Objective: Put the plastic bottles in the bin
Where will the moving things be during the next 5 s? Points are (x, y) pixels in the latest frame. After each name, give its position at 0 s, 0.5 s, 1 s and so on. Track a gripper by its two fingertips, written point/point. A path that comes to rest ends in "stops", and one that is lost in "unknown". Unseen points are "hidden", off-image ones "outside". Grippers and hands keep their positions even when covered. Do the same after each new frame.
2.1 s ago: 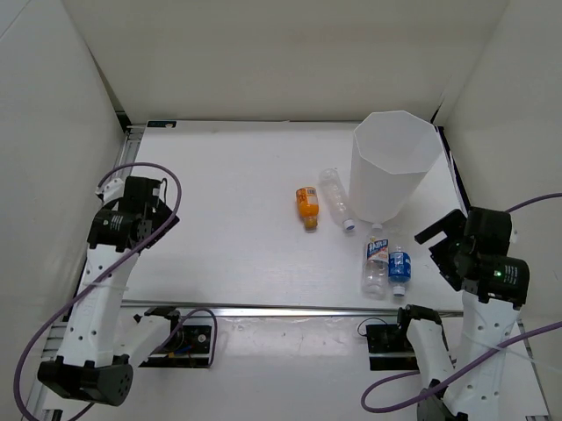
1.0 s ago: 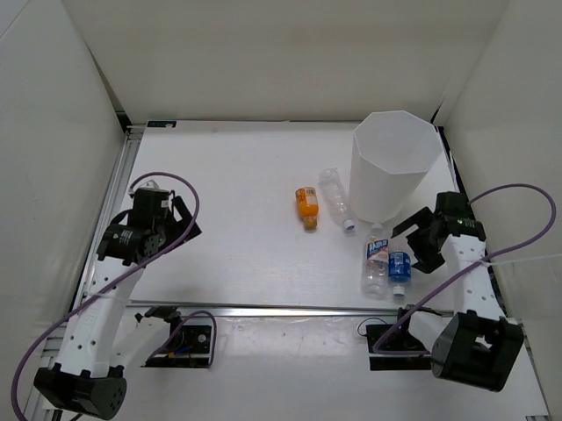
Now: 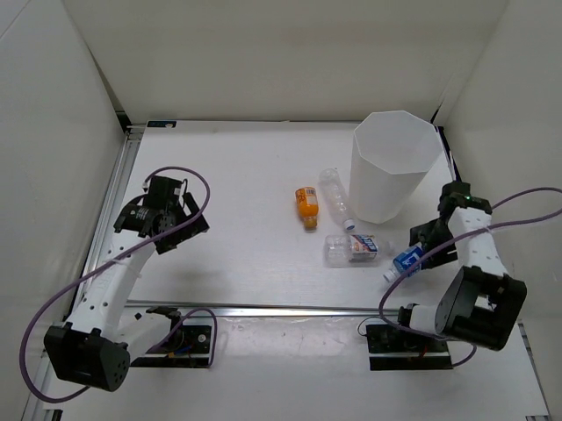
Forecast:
small bottle with blue label: (412, 258) (464, 164) (429, 111) hidden (390, 167) (390, 167) hidden hidden hidden hidden hidden
clear bottle with blue, white and orange label: (358, 249) (358, 249) (358, 249) (358, 249) (358, 249) (358, 249) (358, 249) (358, 249) (359, 253) (366, 241) (394, 165)
robot's left gripper: (175, 244)/(204, 229) (182, 237)/(211, 222) (192, 208)/(221, 195) (251, 164)/(276, 153) (272, 185)/(297, 175) (242, 185)/(268, 172) (222, 193)/(249, 179) (213, 198)/(240, 183) (208, 198)/(235, 184) (202, 201)/(230, 187) (194, 205)/(222, 190)
robot's right gripper: (412, 247)/(424, 267) (461, 144)/(472, 172) (413, 99)/(432, 120) (425, 105)/(453, 129) (413, 169)/(436, 197) (395, 204)/(403, 241) (373, 248)/(374, 282) (367, 233)/(376, 263) (361, 237)/(371, 263) (362, 247)/(372, 267) (404, 152)/(415, 175)

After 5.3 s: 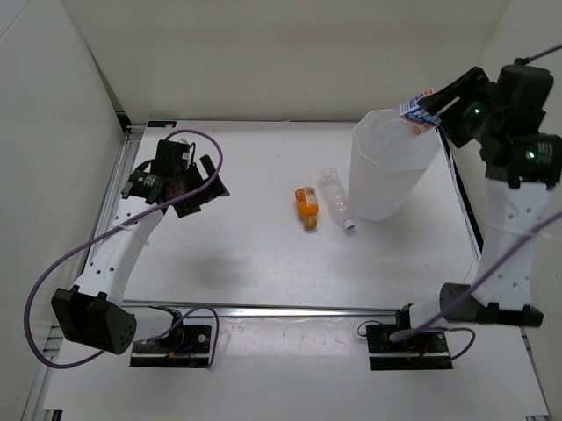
clear bottle with blue, white and orange label: (411, 118) (383, 153) (383, 164) (387, 168) (389, 170) stops
orange bottle: (307, 207) (307, 207) (307, 207) (308, 207) (299, 206) (305, 111) (351, 91) (374, 130) (378, 164) stops
robot's left gripper: (200, 207)/(227, 192) (226, 188)/(252, 174) (291, 183)/(315, 173) (296, 194)/(321, 187) (296, 207)/(315, 202) (289, 106)/(305, 94) (350, 67)/(364, 59) (364, 107)/(384, 101) (284, 116)/(302, 103) (299, 180)/(316, 162) (310, 178)/(328, 161)
robot's right gripper: (422, 101)/(437, 121) (417, 88)/(445, 110) (421, 108)/(450, 131) (421, 110)/(450, 133) (424, 114)/(454, 138) (431, 118)/(460, 144) (444, 125)/(471, 154) (465, 146)/(494, 175) (452, 152)/(480, 180) (439, 147)/(467, 174) (435, 144)/(464, 171)

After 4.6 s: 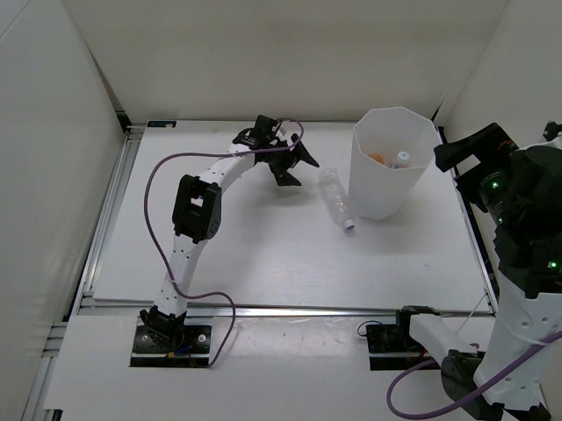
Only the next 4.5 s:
clear unlabelled bottle: (336, 199) (336, 199) (336, 199) (336, 199) (333, 203) (302, 167) (327, 102) (364, 119) (378, 153) (381, 158)
robot's left gripper: (300, 182)/(317, 164) (310, 182)/(329, 166) (320, 197)/(340, 181) (327, 200)/(344, 185) (327, 202)/(340, 191) (289, 174)/(303, 162) (311, 86)/(323, 76) (356, 101)/(373, 98) (358, 121)/(384, 124) (255, 165)/(288, 171)
robot's right gripper: (438, 147)/(466, 174) (436, 144)/(464, 170) (440, 144)/(470, 170) (443, 146)/(473, 172) (442, 145)/(473, 172) (437, 147)/(467, 173) (435, 147)/(464, 174) (460, 156)/(491, 185) (473, 170)/(505, 200) (445, 167)/(476, 196)

